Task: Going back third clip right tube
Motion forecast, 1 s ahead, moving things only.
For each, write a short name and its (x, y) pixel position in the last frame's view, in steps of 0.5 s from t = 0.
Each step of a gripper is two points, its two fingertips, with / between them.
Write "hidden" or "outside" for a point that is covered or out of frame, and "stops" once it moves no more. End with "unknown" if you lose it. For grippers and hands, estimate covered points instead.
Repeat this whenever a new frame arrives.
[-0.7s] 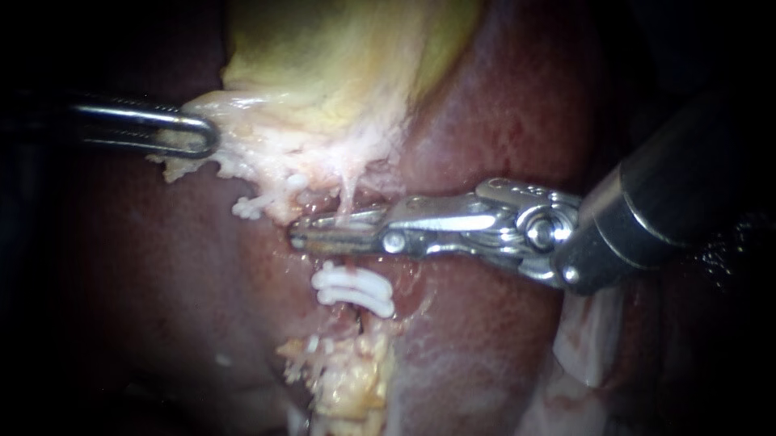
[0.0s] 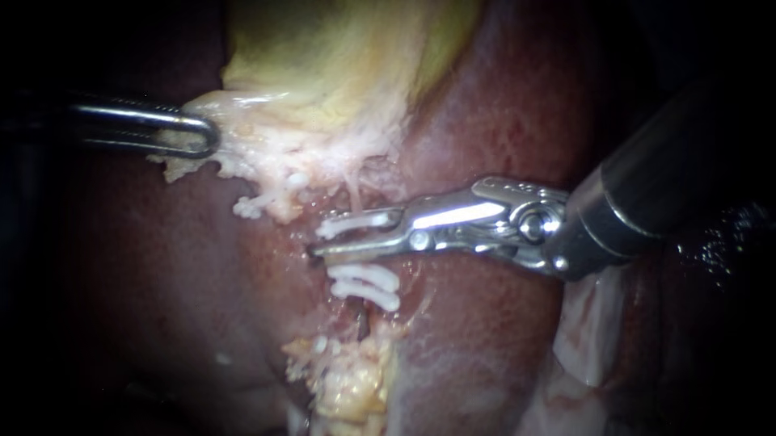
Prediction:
right gripper: (320, 226)/(308, 252) (364, 213)/(354, 261) (430, 202)/(428, 270)

